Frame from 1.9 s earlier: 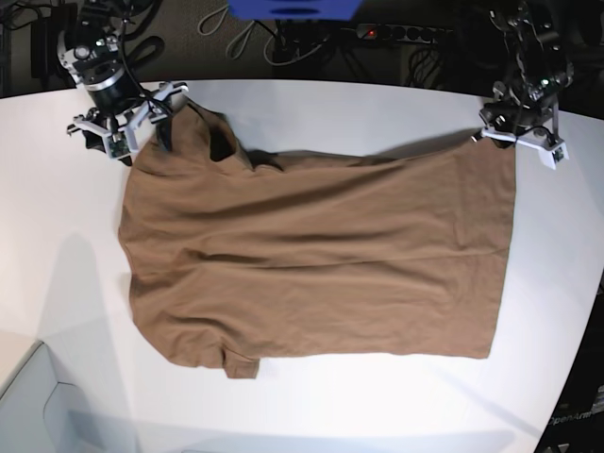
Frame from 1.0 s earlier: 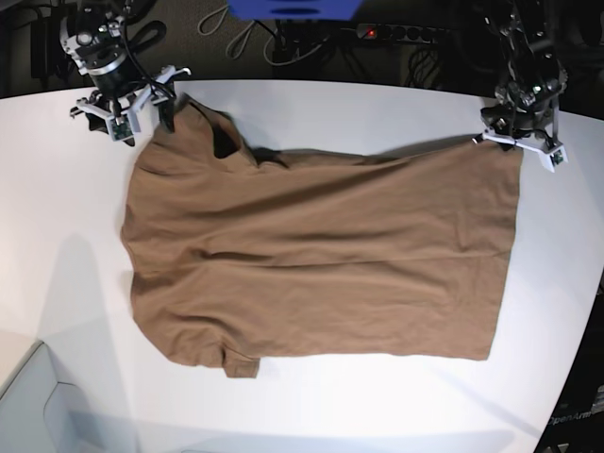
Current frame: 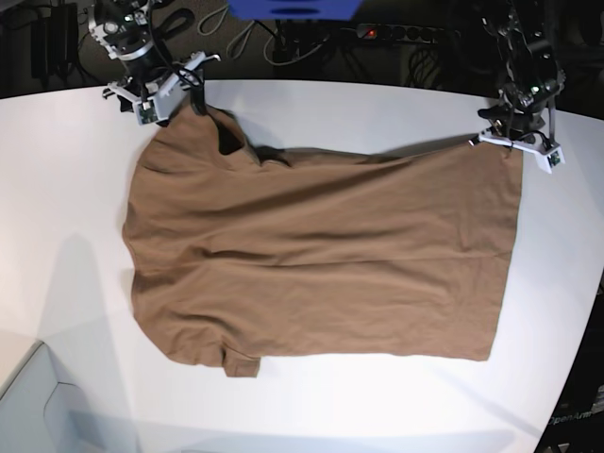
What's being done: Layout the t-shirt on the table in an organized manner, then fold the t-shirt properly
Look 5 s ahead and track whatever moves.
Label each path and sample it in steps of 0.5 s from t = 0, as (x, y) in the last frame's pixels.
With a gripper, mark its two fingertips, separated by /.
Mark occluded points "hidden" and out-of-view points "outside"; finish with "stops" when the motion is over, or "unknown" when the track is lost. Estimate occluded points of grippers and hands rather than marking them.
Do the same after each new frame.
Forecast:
brown t-shirt: (316, 249) (315, 252) (314, 260) (313, 266) (313, 268) (312, 270) (312, 270) (312, 270) (312, 270) (310, 258) (309, 246)
robot's left gripper: (503, 136)/(501, 137) (503, 138)/(502, 139) (515, 181)/(513, 182) (508, 221)/(507, 222) (503, 238)/(502, 239) (516, 231)/(497, 246) (526, 209)/(498, 229) (528, 201)/(502, 221) (514, 213)/(512, 215) (516, 213)/(514, 214) (522, 191)/(520, 193)
robot's right gripper: (202, 106)/(169, 116) (175, 123)/(173, 124) (154, 164)/(152, 165) (162, 207)/(160, 208) (168, 231)/(166, 231) (175, 228)/(148, 233) (169, 191)/(136, 198) (170, 179)/(137, 186) (171, 172)/(140, 178) (157, 183)/(136, 186) (127, 158)/(123, 158)

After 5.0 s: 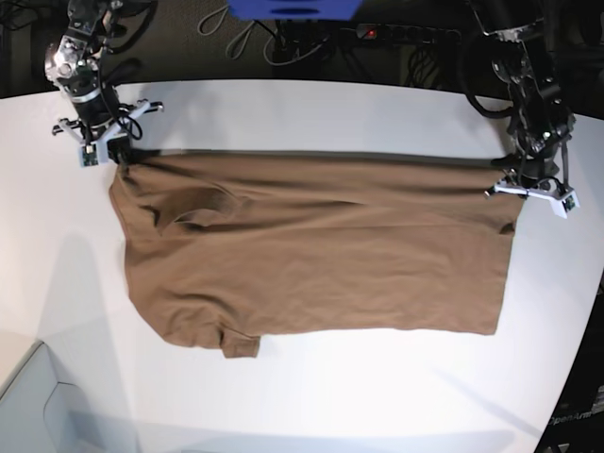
brown t-shirt: (309, 246) (307, 208) (307, 198) (307, 197) (307, 197) (307, 199) (307, 199) (307, 199) (307, 199) (307, 199) (307, 193)
robot's left gripper: (522, 191)/(520, 193) (516, 140)/(514, 141) (518, 133)/(514, 135) (541, 163)/(523, 172) (555, 265)/(524, 287) (524, 277)/(491, 289) (501, 288)/(488, 291) (493, 285)/(492, 286) (493, 282)/(492, 282) (493, 284)/(492, 285) (499, 281)/(498, 281)
robot's right gripper: (127, 158)/(123, 158) (123, 105)/(120, 106) (132, 98)/(112, 102) (83, 141)/(61, 140) (103, 241)/(81, 244) (127, 247)/(105, 251) (140, 264)/(119, 269) (181, 296)/(149, 307) (189, 299)/(162, 305) (168, 302)/(166, 303) (145, 276)/(143, 276)

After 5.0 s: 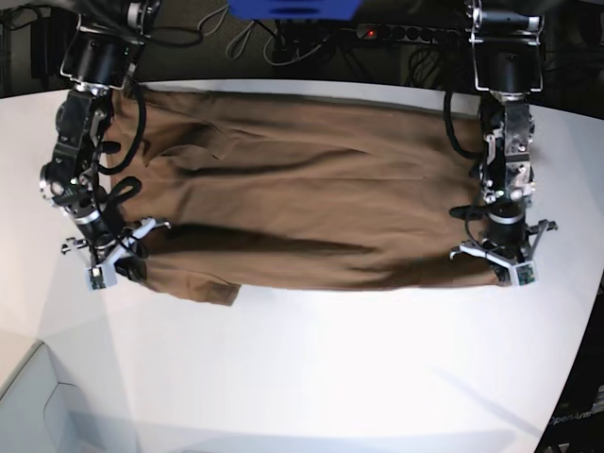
brown t-shirt: (307, 193) (308, 177) (310, 163) (310, 156) (310, 156) (310, 156) (310, 156) (311, 156) (320, 181) (267, 168) (261, 167)
robot's left gripper: (499, 281)/(498, 281) (519, 263)/(518, 264) (514, 218)/(513, 218) (525, 194)/(524, 194) (519, 166)/(505, 172) (541, 174)/(521, 184) (526, 163)/(489, 181) (492, 176)/(487, 178) (529, 242)/(524, 244) (308, 193)/(302, 191) (304, 188)/(298, 185)
robot's right gripper: (145, 276)/(143, 276) (142, 242)/(140, 242) (142, 191)/(140, 191) (136, 159)/(134, 159) (143, 148)/(137, 149) (151, 155)/(129, 157) (185, 143)/(164, 146) (183, 146)/(163, 149) (196, 153)/(177, 155) (203, 154)/(185, 156) (202, 153)/(184, 156)

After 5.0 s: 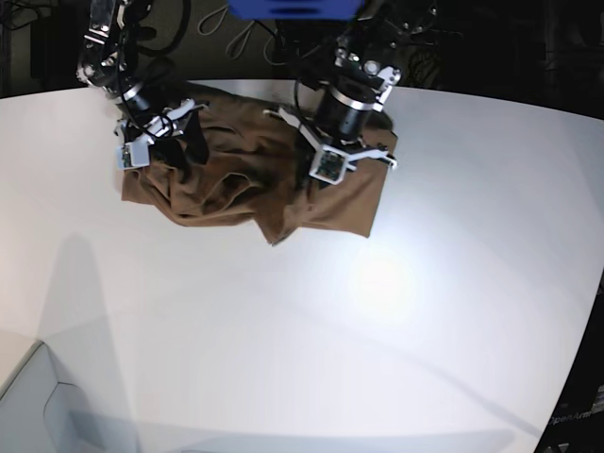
brown t-shirt: (261, 167) (304, 183) (277, 172) (264, 167) (261, 165) (259, 163) (259, 163) (259, 163) (261, 164) (267, 166) (276, 169)
robot's left gripper: (304, 188)/(298, 185) (463, 253)/(456, 253) (324, 207)/(318, 204) (301, 181)/(293, 177) (331, 219)/(300, 206) (307, 159)/(281, 144) (360, 199)/(333, 185) (392, 199)/(367, 189) (392, 191)/(367, 182) stops
robot's right gripper: (202, 153)/(184, 156) (202, 155)/(183, 159) (202, 157)/(183, 160) (202, 157)/(183, 160) (192, 167)/(166, 173) (183, 164)/(154, 169) (134, 164)/(106, 163) (142, 141)/(110, 138) (177, 151)/(144, 151) (185, 154)/(181, 154) (201, 184)/(197, 185)

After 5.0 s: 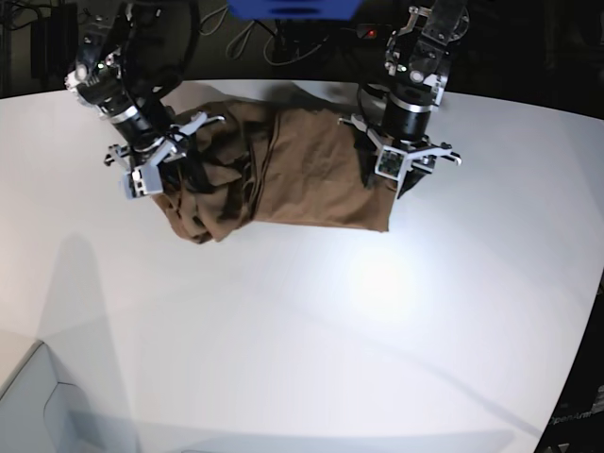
brown t-shirt: (276, 169) (314, 175) (324, 179) (324, 179) (326, 178) stops
robot's left gripper: (391, 188)/(366, 179) (392, 189)/(367, 179) (399, 180)/(372, 173) (437, 168)/(409, 166) (417, 157)/(390, 155) (410, 153)/(383, 149) (421, 146)/(394, 143) (421, 171)/(393, 168) (437, 200)/(409, 198) (520, 203)/(493, 210) (451, 216)/(422, 220)
robot's right gripper: (201, 184)/(197, 185) (318, 162)/(314, 166) (350, 168)/(347, 172) (349, 168)/(345, 172) (386, 158)/(379, 168) (400, 152)/(383, 176) (356, 189)/(322, 221) (327, 157)/(293, 184) (359, 92)/(338, 130) (353, 90)/(332, 130) (334, 142)/(303, 174)

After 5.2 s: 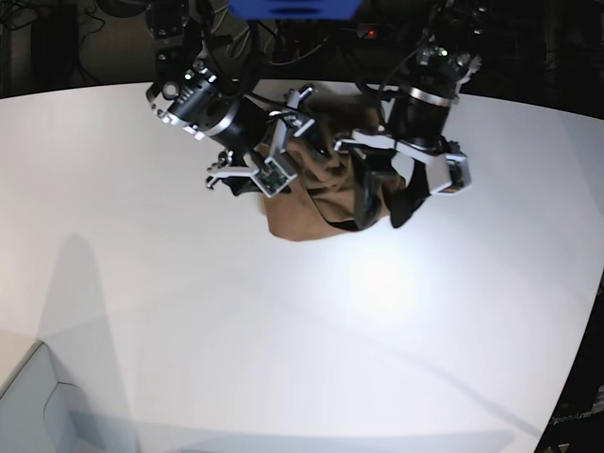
brown t-shirt: (327, 175) (325, 172) (323, 165) (324, 159) (326, 167) (327, 184) (327, 200) (319, 238) (250, 169) (253, 167) (254, 175)
robot's left gripper: (387, 220)/(358, 218) (418, 206)/(392, 208) (410, 225)/(386, 228) (418, 237)/(392, 240) (420, 152)/(374, 159) (381, 165)/(329, 168) (362, 191)/(356, 192) (334, 253)/(328, 251) (251, 191)/(250, 184) (251, 194)/(251, 186) (234, 239)/(240, 202)
robot's right gripper: (324, 153)/(291, 182) (316, 140)/(284, 169) (362, 70)/(340, 108) (334, 98)/(307, 134) (264, 148)/(231, 176) (269, 147)/(236, 175) (231, 160)/(195, 183) (180, 165)/(143, 182) (177, 163)/(140, 180) (182, 163)/(145, 179) (184, 163)/(147, 179)

